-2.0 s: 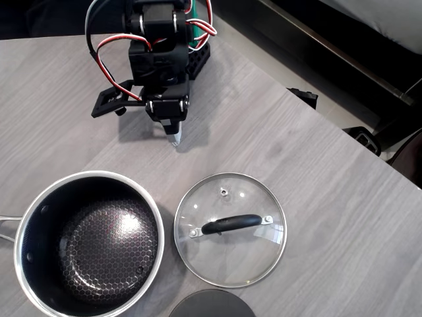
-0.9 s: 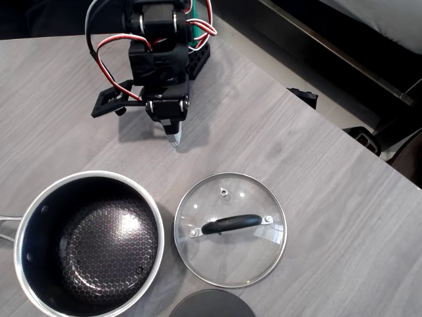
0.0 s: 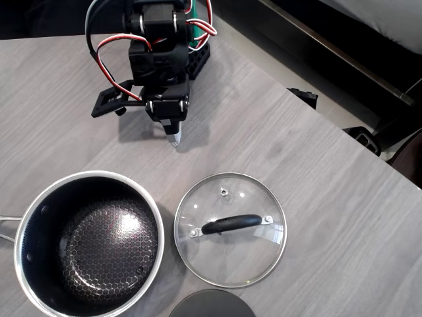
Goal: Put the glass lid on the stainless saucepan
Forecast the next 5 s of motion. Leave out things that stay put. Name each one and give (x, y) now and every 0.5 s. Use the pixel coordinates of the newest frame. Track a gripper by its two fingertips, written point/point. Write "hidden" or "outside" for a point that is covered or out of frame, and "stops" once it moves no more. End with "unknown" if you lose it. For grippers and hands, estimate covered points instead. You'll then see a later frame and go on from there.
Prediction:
glass lid with black handle: (230, 230) (230, 230) (230, 230) (230, 230) (230, 230) (230, 230) (230, 230) (242, 233) (261, 238) (167, 247) (99, 233)
gripper: (176, 141)/(176, 141) (176, 141)/(176, 141) (184, 140)/(184, 140) (215, 156)/(215, 156) (247, 221)/(248, 224) (239, 213)/(242, 236) (231, 216)/(234, 238) (230, 219)/(231, 229) (261, 229)/(261, 231) (170, 235)/(169, 238) (58, 224)/(56, 227)

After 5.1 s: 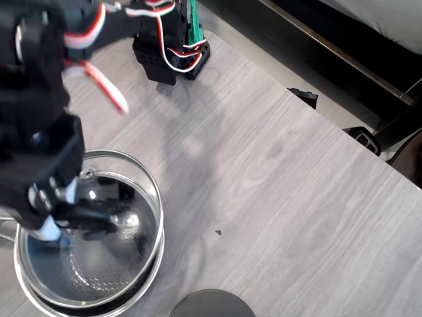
glass lid with black handle: (90, 228) (86, 230) (89, 243) stops
gripper: (63, 229)/(61, 232) (72, 238)/(71, 240) (76, 251)/(75, 253) (78, 254)/(77, 256) (90, 225)/(78, 244) (176, 147)/(176, 148) (177, 145)/(177, 145) (175, 141)/(175, 141) stops

